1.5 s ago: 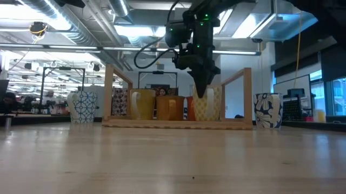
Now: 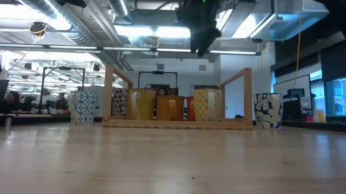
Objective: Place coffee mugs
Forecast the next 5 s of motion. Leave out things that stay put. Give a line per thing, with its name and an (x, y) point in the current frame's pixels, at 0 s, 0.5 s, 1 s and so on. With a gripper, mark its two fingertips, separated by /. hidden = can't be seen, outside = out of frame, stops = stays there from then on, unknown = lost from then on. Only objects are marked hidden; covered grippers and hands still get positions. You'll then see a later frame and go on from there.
navy floral mug: (268, 110) (268, 110) (268, 110) (268, 110) (269, 110) (271, 110) (274, 107) (283, 90) (268, 74) (228, 72) (191, 84)
robot's left gripper: (86, 6)/(82, 1) (88, 5)/(86, 0) (97, 11)/(97, 7) (101, 18)/(103, 15) (102, 20)/(103, 18) (102, 20)/(103, 18) (102, 20)/(103, 18) (103, 19)/(105, 16) (106, 17)/(108, 13) stops
robot's right gripper: (193, 55)/(200, 58) (233, 41)/(240, 45) (264, 50)/(273, 54) (276, 80)/(285, 81) (272, 96)/(282, 96) (274, 105)/(278, 104) (281, 99)/(281, 99) (283, 83)/(283, 83) (273, 73)/(273, 73) (235, 68)/(235, 68) (200, 85)/(200, 85)

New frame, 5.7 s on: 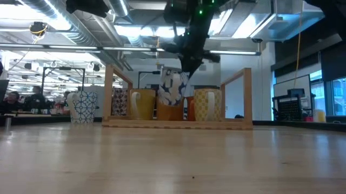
navy floral mug: (173, 86) (178, 101) (178, 103) stops
robot's left gripper: (106, 16)/(108, 12) (106, 16)/(108, 12) (106, 16)/(108, 12) (107, 16)/(108, 12) (106, 16)/(108, 12) (106, 15)/(106, 10) (97, 21)/(96, 15) (92, 35)/(94, 32) (89, 55)/(92, 53) (90, 80)/(92, 79) (91, 92)/(94, 92)
robot's right gripper: (184, 79)/(184, 79) (189, 93)/(189, 93) (186, 97)/(187, 97) (183, 96)/(190, 97) (175, 70)/(183, 72) (186, 40)/(191, 46) (217, 0)/(219, 13) (227, 3)/(228, 14) (229, 8)/(231, 18) (230, 15)/(232, 24) (232, 21)/(235, 29)

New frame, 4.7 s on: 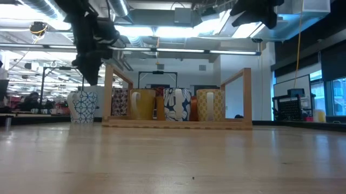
white mug with blue geometric pattern: (83, 107) (83, 107) (82, 104) (76, 88) (70, 72) (85, 70) (114, 77) (143, 84) (143, 99) (145, 103) (146, 104)
robot's left gripper: (93, 85)/(96, 84) (91, 96)/(94, 95) (89, 103)/(90, 103) (84, 89)/(84, 89) (79, 67)/(79, 67) (77, 38)/(77, 37) (132, 47)/(132, 47) (151, 77)/(152, 77) (152, 93)/(152, 93) (153, 101)/(154, 101) (152, 97)/(156, 97)
robot's right gripper: (230, 16)/(233, 25) (232, 21)/(235, 29) (232, 21)/(235, 29) (233, 21)/(236, 29) (236, 26)/(239, 33) (237, 28)/(240, 35) (237, 28)/(240, 35) (237, 28)/(240, 35) (238, 31)/(241, 37) stops

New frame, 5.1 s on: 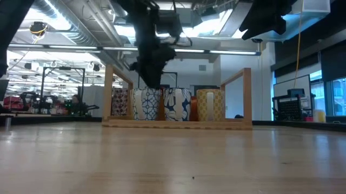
robot's left gripper: (153, 90)/(157, 90) (156, 40)/(156, 37) (133, 11)/(132, 11) (106, 30)/(106, 30) (104, 32)/(104, 32) (95, 40)/(95, 40) (88, 43)/(88, 43) stops
robot's right gripper: (240, 32)/(243, 38) (234, 27)/(236, 33) (232, 1)/(232, 2) (252, 15)/(252, 16) (254, 15)/(253, 16) (258, 30)/(258, 31) (262, 34)/(262, 34) (270, 43)/(270, 44) (270, 51)/(270, 52) stops

